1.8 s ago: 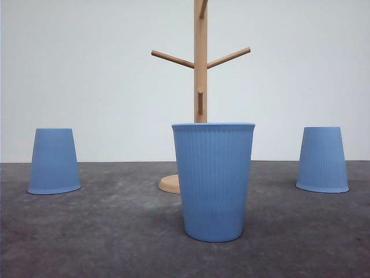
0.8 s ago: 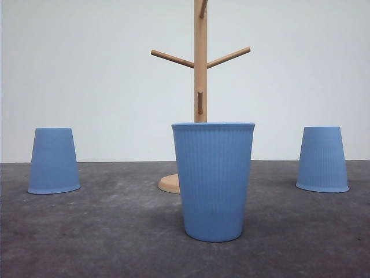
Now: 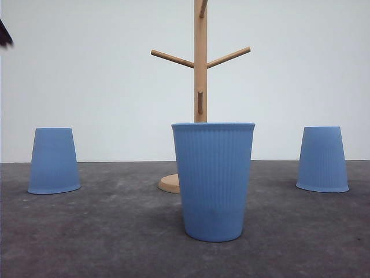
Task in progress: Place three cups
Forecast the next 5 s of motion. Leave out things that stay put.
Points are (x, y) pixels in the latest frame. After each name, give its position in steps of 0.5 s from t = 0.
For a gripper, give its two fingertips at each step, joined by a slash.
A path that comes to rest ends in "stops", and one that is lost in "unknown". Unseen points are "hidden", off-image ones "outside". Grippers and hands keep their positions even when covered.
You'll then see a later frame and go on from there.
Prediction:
blue ribbed cup: (54, 162) (54, 162) (54, 162) (54, 162) (55, 162) (62, 154) (92, 77) (124, 31) (147, 44) (156, 63) (160, 71)
robot's left gripper: (6, 27)/(7, 26) (19, 91)/(41, 83) (19, 99)/(51, 89) (54, 123)/(82, 116) (58, 143)/(84, 138) (64, 141)/(76, 138) (96, 58)/(104, 51) (111, 4)/outside (145, 34)/(151, 22) (148, 53)/(160, 28) (110, 40)/(131, 23)
robot's right gripper: outside (356, 91)/outside (344, 90)/outside (343, 90)/outside (342, 90)/outside stops

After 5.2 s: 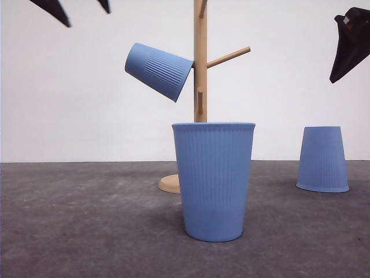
blue ribbed cup: (322, 160) (322, 160) (322, 160) (322, 159) (304, 133) (280, 93) (257, 53) (244, 67) stops
blue ribbed cup: (213, 180) (213, 180) (213, 180) (213, 180) (213, 180) (213, 180) (213, 180) (213, 180) (213, 180) (213, 180) (205, 176)
robot's left gripper: (85, 23)/(110, 11) (43, 26)/(73, 24) outside/(25, 23) outside outside outside outside outside outside (112, 75)/(143, 52) (166, 156)/(190, 148)
robot's right gripper: (336, 84)/outside (312, 118)/(348, 126) (299, 147)/(332, 153) (303, 155)/(319, 158) (289, 126)/(300, 130) (280, 22)/(284, 34) (247, 30)/(252, 42) (230, 30)/(246, 56) outside/(298, 15) outside/(353, 3) outside/(356, 6)

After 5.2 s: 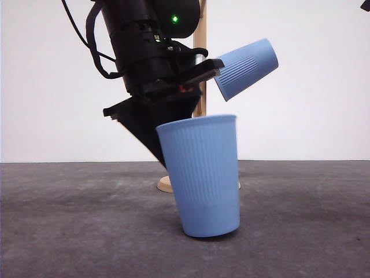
blue ribbed cup: (202, 174) (223, 99) hidden hidden hidden hidden hidden (227, 91) (220, 93) (212, 95) (205, 107)
robot's left gripper: (186, 163)/(186, 163) (213, 105)/(213, 105) outside outside outside outside (126, 8)/outside (77, 37)/(85, 27) (41, 41)/(52, 36) stops
robot's right gripper: outside/(358, 6) outside/(357, 5) outside outside outside outside (280, 37)/(291, 56) (235, 82)/(252, 94) (204, 106)/(220, 117) (202, 96)/(221, 110) (196, 88)/(222, 108)

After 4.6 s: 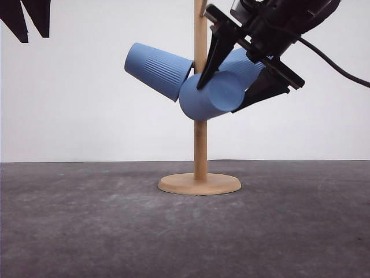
blue ribbed cup: (212, 96) (204, 108) (201, 114) stops
robot's left gripper: (39, 41)/(50, 37) (38, 41)/(50, 37) (38, 41)/(50, 36) (5, 8)/(18, 3) outside outside outside outside outside outside outside
robot's right gripper: (202, 96)/(221, 110) (196, 88)/(222, 108) (194, 84)/(223, 108) (289, 33)/(324, 46) outside outside stops

